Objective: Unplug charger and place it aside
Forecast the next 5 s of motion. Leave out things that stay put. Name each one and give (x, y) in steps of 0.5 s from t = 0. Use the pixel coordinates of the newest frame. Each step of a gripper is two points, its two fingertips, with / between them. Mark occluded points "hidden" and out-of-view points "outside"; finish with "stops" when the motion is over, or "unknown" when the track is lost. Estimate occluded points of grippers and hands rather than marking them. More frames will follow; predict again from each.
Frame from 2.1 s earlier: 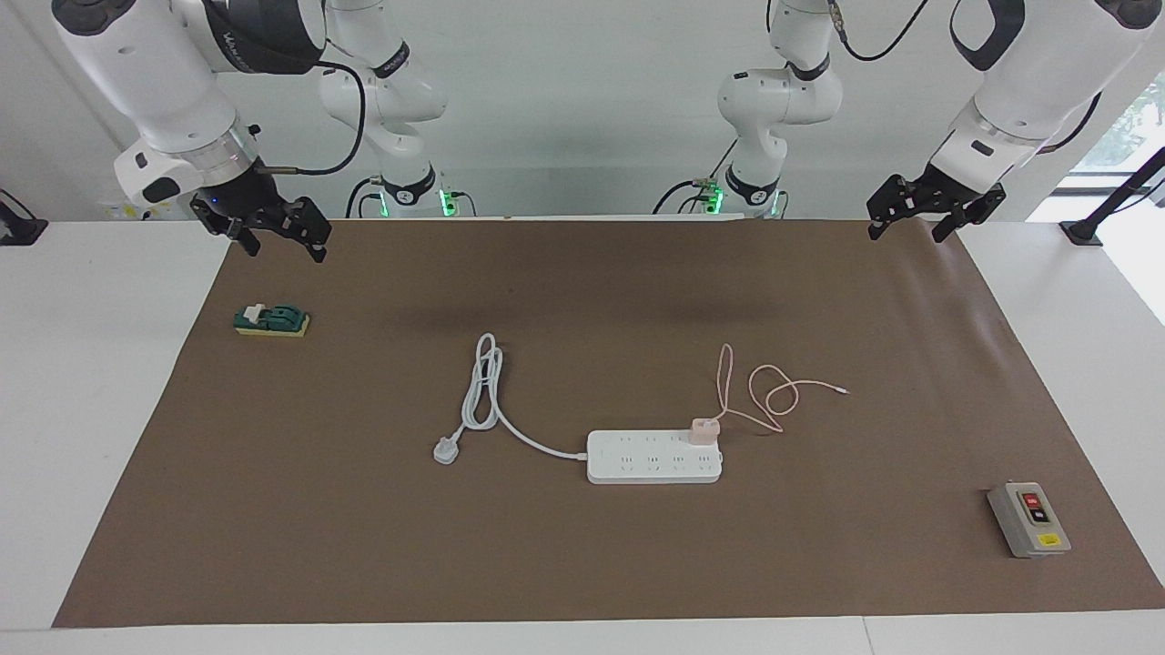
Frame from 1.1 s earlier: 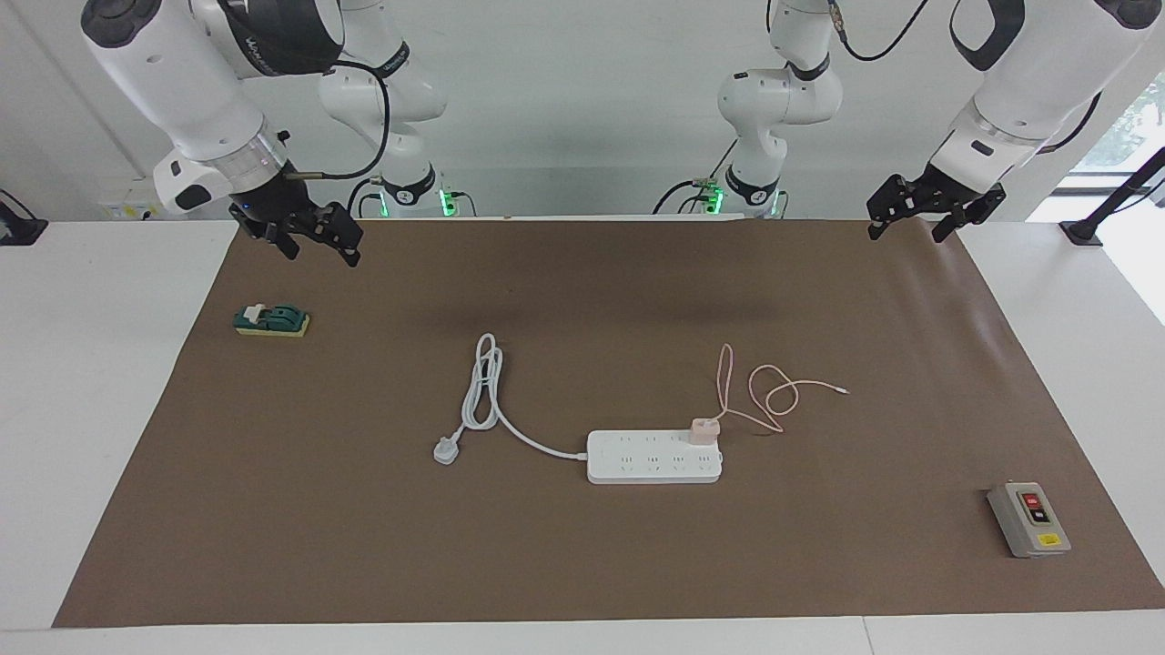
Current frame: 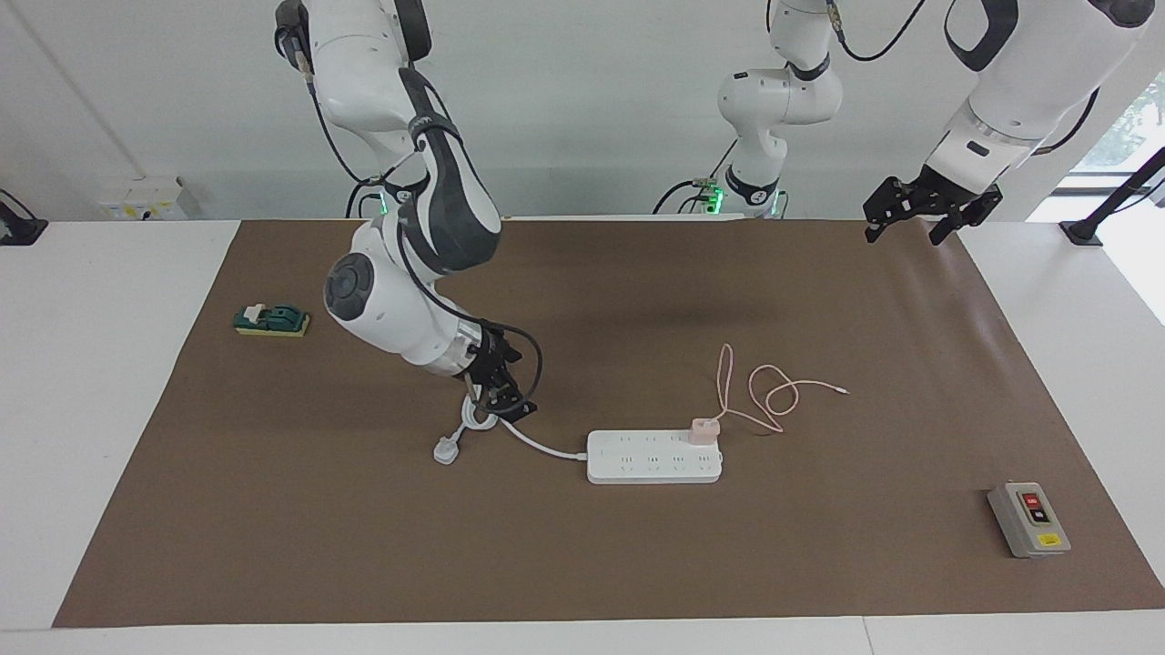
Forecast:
robot's left gripper: (874, 236)/(933, 238) (876, 254)/(925, 238) (841, 288)/(858, 247) (812, 378)/(808, 327) (781, 437)/(773, 384) (738, 445)/(735, 395) (728, 448)/(724, 398) (753, 456)/(746, 406) (753, 470)/(745, 421) (716, 461)/(712, 413) (712, 457)/(707, 411)
robot's right gripper: (514, 359)/(528, 405) (562, 400)/(566, 451) (594, 428)/(602, 477) (594, 435)/(601, 485) (597, 428)/(604, 478) (600, 436)/(606, 485) (610, 432)/(617, 481) (613, 432)/(620, 480) (612, 433)/(618, 482) (581, 440)/(585, 490) (597, 424)/(604, 475)

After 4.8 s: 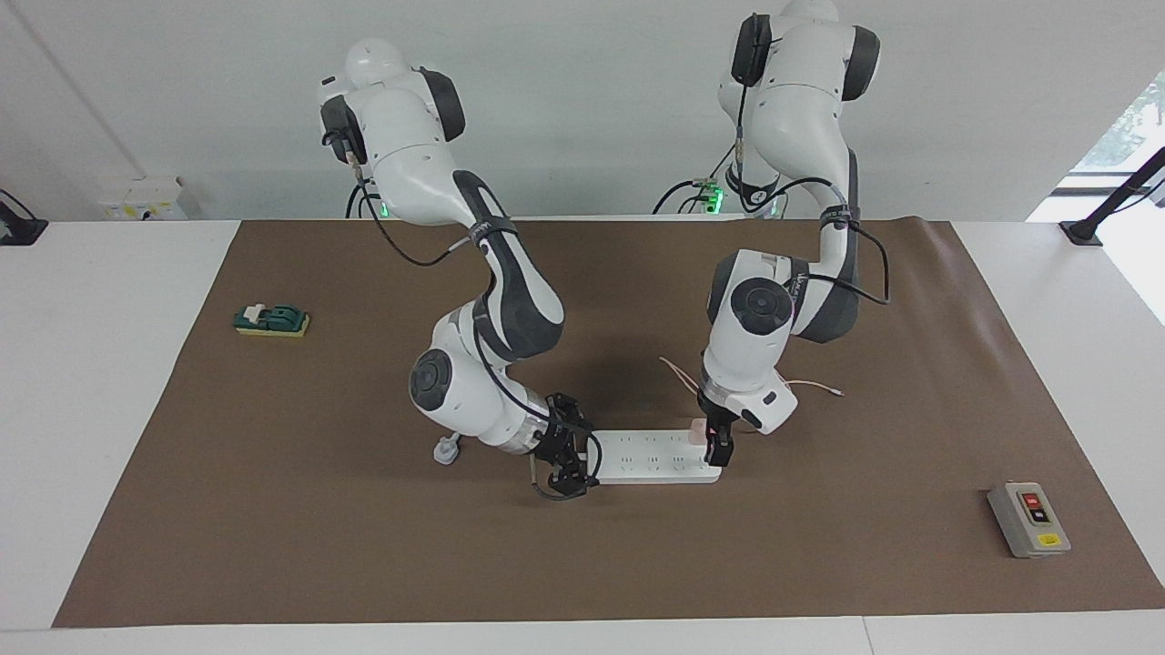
pink charger with cable: (704, 431) (704, 431) (704, 431) (704, 431) (704, 431) (704, 431) (704, 431) (705, 431) (714, 425) (768, 414) (817, 388)
robot's left gripper: (713, 459)/(709, 411) (709, 451)/(704, 411) (707, 443)/(705, 427) (707, 443)/(705, 427) (707, 443)/(705, 427) (707, 443)/(705, 427) (707, 443)/(705, 427) (707, 443)/(705, 427) (717, 430)/(715, 413) (755, 408)/(756, 391) (812, 396)/(823, 384)
robot's right gripper: (589, 431)/(594, 482) (625, 415)/(634, 463) (630, 422)/(639, 467) (622, 429)/(634, 473) (612, 434)/(623, 479) stops

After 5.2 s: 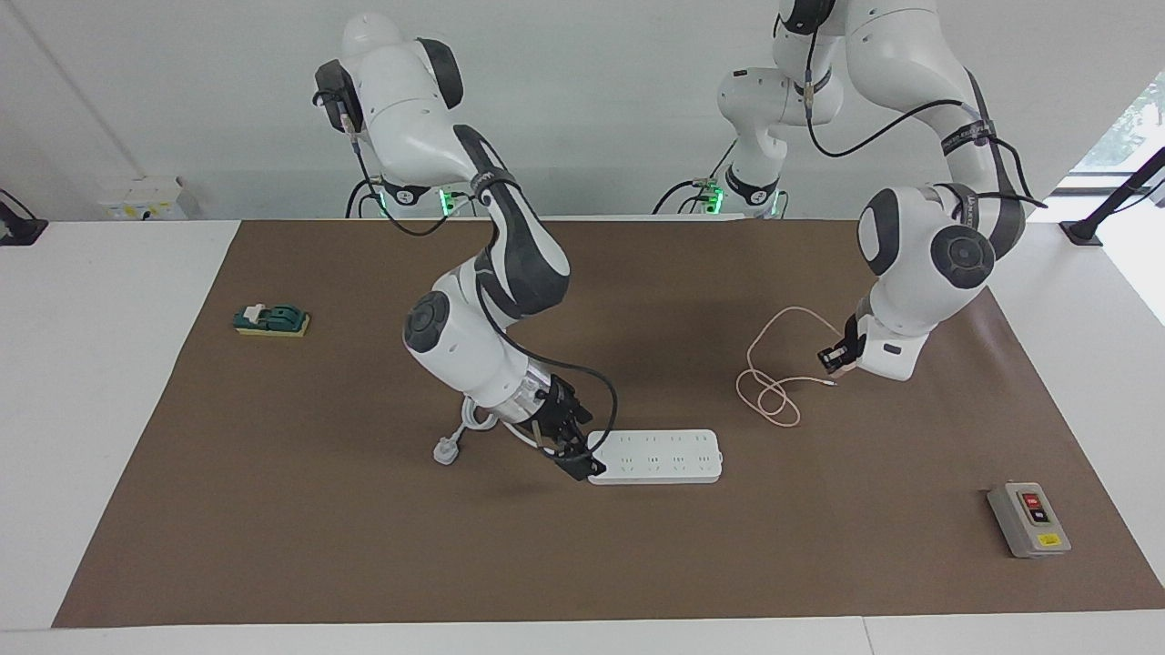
pink charger with cable: (837, 368) (836, 338) stops
robot's left gripper: (831, 368)/(846, 361) (822, 333)/(837, 330) (827, 332)/(851, 329) (857, 317)/(901, 310) (898, 288)/(948, 281) (924, 232)/(977, 224) (910, 221)/(965, 215) (891, 225)/(948, 221) stops
robot's right gripper: (586, 422)/(599, 469) (494, 394)/(524, 432) (377, 367)/(426, 390) (334, 345)/(388, 364) (322, 336)/(380, 351) (295, 313)/(358, 322) (284, 270)/(347, 277) (285, 258)/(347, 263) (271, 265)/(335, 267) (263, 266)/(326, 269) (253, 264)/(316, 268)

